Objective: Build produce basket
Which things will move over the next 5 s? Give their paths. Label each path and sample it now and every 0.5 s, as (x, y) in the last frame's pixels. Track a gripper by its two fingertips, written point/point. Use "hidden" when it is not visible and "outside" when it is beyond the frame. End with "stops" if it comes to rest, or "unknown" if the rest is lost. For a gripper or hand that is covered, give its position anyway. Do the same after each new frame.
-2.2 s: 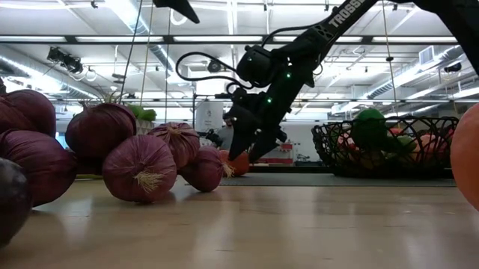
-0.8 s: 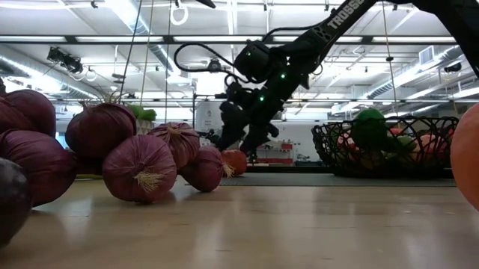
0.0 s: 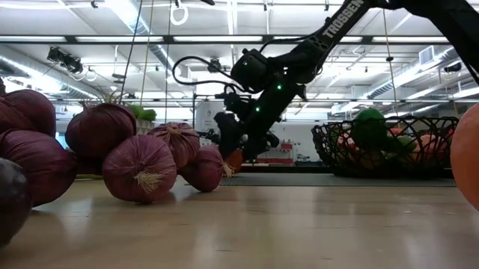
red-orange tomato: (228, 161) (275, 114) (339, 86) (353, 121) (356, 129) stops
red-orange tomato: hidden (227, 162) (227, 162) (227, 162) (227, 162) (227, 162) (227, 162) (223, 162) (220, 162) (216, 162) (240, 132)
robot's left gripper: (214, 6)/outside (217, 13)/outside (218, 32)/(237, 11) (215, 36)/(236, 14) (205, 45)/(228, 27) (206, 73)/(230, 59) (201, 53)/(225, 30) (197, 31)/(221, 2) (198, 24)/outside (199, 19)/outside (199, 15)/outside
robot's right gripper: (218, 159)/(237, 161) (269, 114)/(288, 117) (331, 86)/(353, 87) (339, 92)/(363, 92) (274, 84)/(296, 96) (235, 115)/(254, 125) (220, 135)/(240, 143) (212, 157)/(233, 160) (209, 156)/(230, 160) (212, 157)/(225, 160) (211, 142)/(224, 146)

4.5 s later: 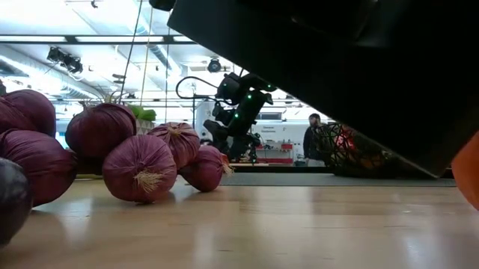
red-orange tomato: (216, 162) (240, 132) (264, 101) (293, 77) (324, 99) (330, 103) (333, 127) stops
robot's left gripper: (199, 19)/outside (199, 15)/outside (202, 18)/outside (212, 12)/outside (212, 10)/outside (202, 15)/outside (200, 17)/outside (156, 41)/(171, 19) (145, 25)/outside (136, 9)/outside (150, 11)/outside
robot's right gripper: (212, 157)/(225, 160) (211, 142)/(224, 146) (242, 94)/(253, 100) (294, 69)/(305, 75) (324, 89)/(335, 93) (328, 93)/(341, 96) (343, 95)/(359, 99) (316, 73)/(331, 88) (301, 63)/(311, 79) (311, 43)/(322, 67) (378, 18)/(412, 57)

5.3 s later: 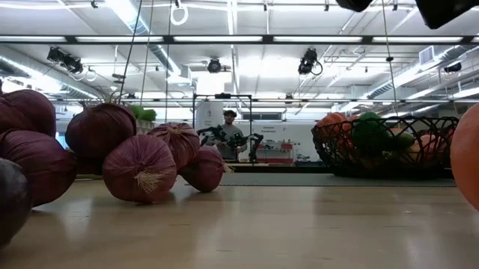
orange: (472, 157) (472, 157) (472, 157) (472, 157) hidden hidden (404, 83) (310, 66) (335, 86) (367, 96) (367, 110)
robot's right gripper: outside outside outside/(432, 31) outside outside outside (405, 42)/(373, 78) (313, 55)/(322, 72) (336, 85)/(352, 87) (364, 94)/(381, 89) (362, 93)/(383, 92)

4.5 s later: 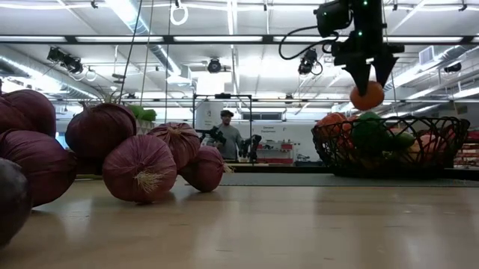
orange: (367, 96) (367, 110) (367, 123) stops
yellow lemon: hidden hidden hidden hidden hidden hidden hidden hidden hidden (395, 55) (401, 75)
robot's right gripper: (364, 94)/(381, 89) (362, 93)/(383, 92) (382, 54)/(408, 69) (448, 12)/outside outside outside outside outside outside (380, 61)/(403, 81) (360, 77)/(379, 88)

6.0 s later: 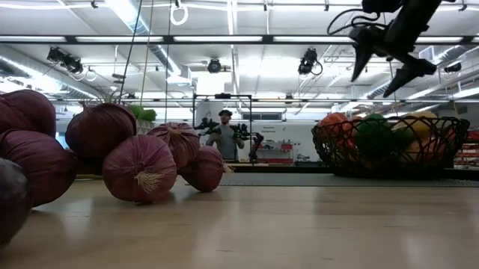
dark purple plum: (7, 202) (7, 202) (7, 202) (7, 202) (64, 147) hidden hidden hidden hidden hidden hidden
robot's left gripper: outside outside outside outside outside (168, 22)/outside outside outside outside outside outside
robot's right gripper: (354, 82)/(384, 97) (331, 46)/(352, 76) (342, 36)/(360, 70) (353, 37)/(371, 70) (353, 35)/(371, 69) (359, 8)/(373, 51) outside outside outside/(278, 1) outside outside

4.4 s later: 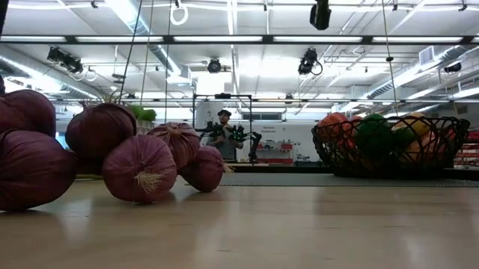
dark purple plum: hidden hidden (308, 59) (340, 83) hidden hidden hidden hidden hidden hidden hidden
robot's right gripper: outside outside (302, 51)/(306, 57) (337, 88)/(342, 90) (349, 96)/(362, 101) (349, 90)/(368, 99) (310, 24)/(315, 47) outside/(319, 36) stops

